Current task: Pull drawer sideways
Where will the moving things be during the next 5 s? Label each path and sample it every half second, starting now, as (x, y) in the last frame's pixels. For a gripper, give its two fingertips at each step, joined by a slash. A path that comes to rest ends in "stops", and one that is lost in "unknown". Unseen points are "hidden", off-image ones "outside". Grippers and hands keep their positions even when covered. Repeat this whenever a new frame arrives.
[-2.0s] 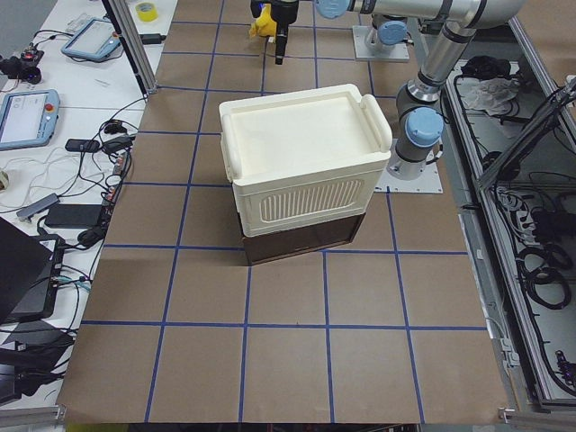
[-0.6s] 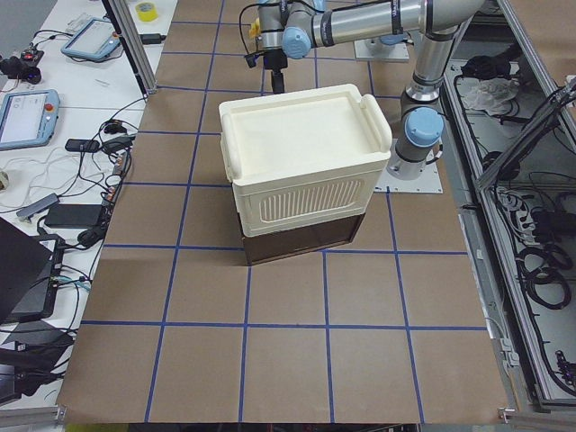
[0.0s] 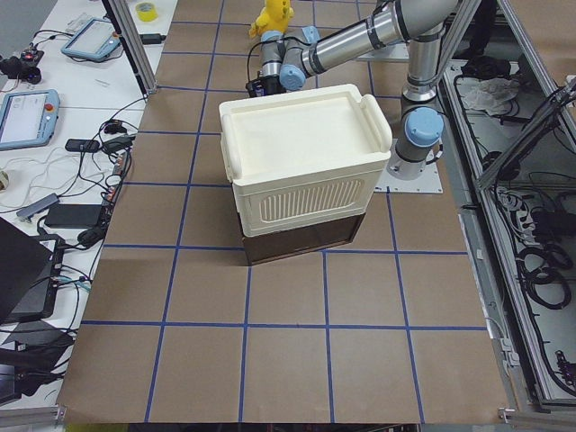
black robot gripper: (274, 121)/(274, 116) (271, 133)/(271, 127) (268, 144)/(268, 139) (267, 148)/(267, 143) (267, 149)/(267, 144) (267, 150)/(267, 144) (267, 150)/(267, 145) (266, 150)/(266, 145) (265, 150)/(265, 144) (264, 148)/(264, 142) (263, 145)/(263, 140)

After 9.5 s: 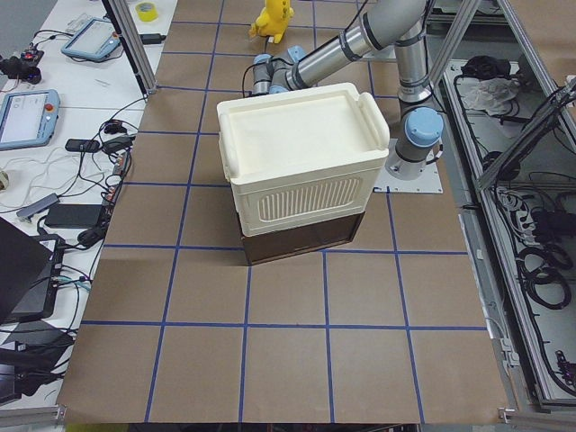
black robot gripper: (262, 141)/(262, 136) (261, 141)/(261, 135) (260, 140)/(260, 134) (260, 139)/(260, 133) (259, 137)/(259, 131) (259, 135)/(259, 130) (258, 133)/(258, 128) (258, 132)/(258, 126) (256, 130)/(256, 125) (253, 123)/(254, 117) (250, 104)/(251, 99)

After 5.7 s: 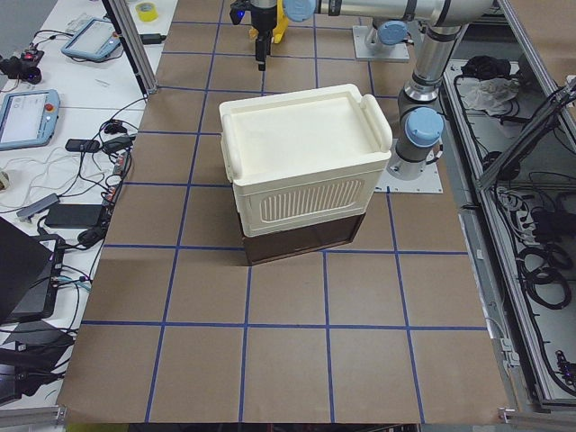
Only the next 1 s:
black robot gripper: (262, 71)/(261, 66) (267, 69)/(267, 64) (273, 67)/(274, 63)

